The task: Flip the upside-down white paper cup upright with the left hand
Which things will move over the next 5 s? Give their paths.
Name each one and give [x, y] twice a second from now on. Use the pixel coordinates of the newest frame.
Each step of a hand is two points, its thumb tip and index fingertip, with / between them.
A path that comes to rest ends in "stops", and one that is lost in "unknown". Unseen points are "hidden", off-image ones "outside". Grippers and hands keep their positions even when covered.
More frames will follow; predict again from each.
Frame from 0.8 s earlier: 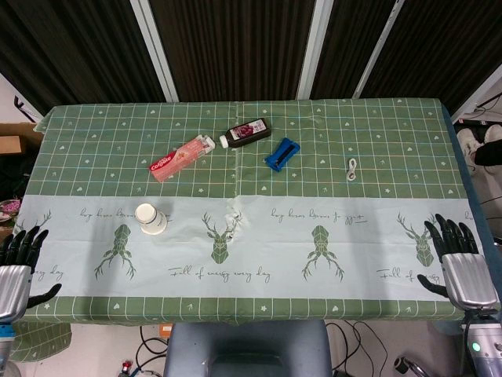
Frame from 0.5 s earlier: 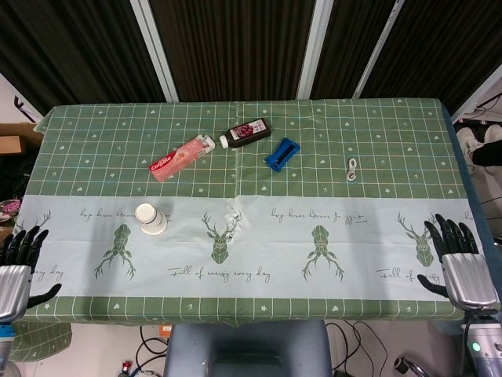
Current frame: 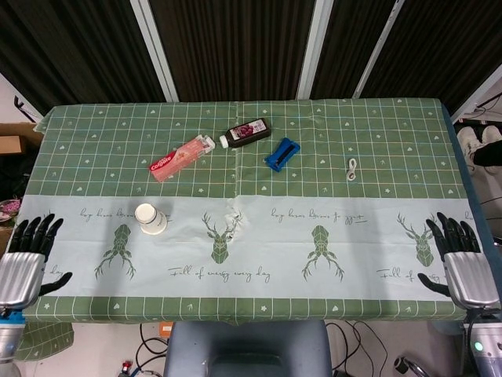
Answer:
white paper cup: [151, 219] [151, 219] [151, 219] [151, 219] [151, 219] [150, 218] [159, 218] [174, 223] [180, 230] [178, 227] [177, 224]
left robot hand: [71, 273]/[63, 219] [126, 237]/[139, 188] [152, 229]/[175, 184] [147, 226]/[173, 187] [146, 225]/[166, 192] [145, 223]/[162, 196] [153, 224]/[162, 201] [167, 232]/[168, 209] [175, 240]/[173, 218] [168, 243]/[167, 207] [162, 245]/[164, 199]

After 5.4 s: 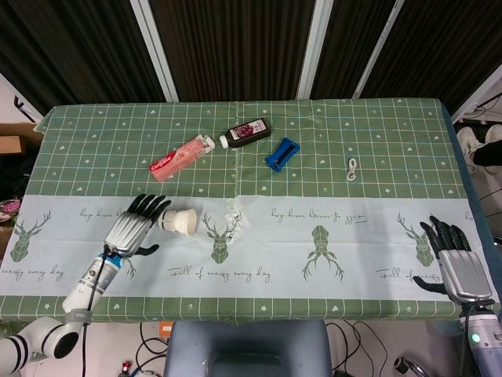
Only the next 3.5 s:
white paper cup: [177, 221] [177, 221] [177, 221] [177, 221] [182, 220] [191, 218] [185, 217] [181, 222]
left robot hand: [158, 246]/[170, 201] [170, 243]/[189, 201] [172, 239]/[194, 198] [171, 236]/[190, 198] [177, 233]/[190, 202] [187, 230]/[191, 207] [184, 230]/[181, 205] [181, 235]/[175, 209]

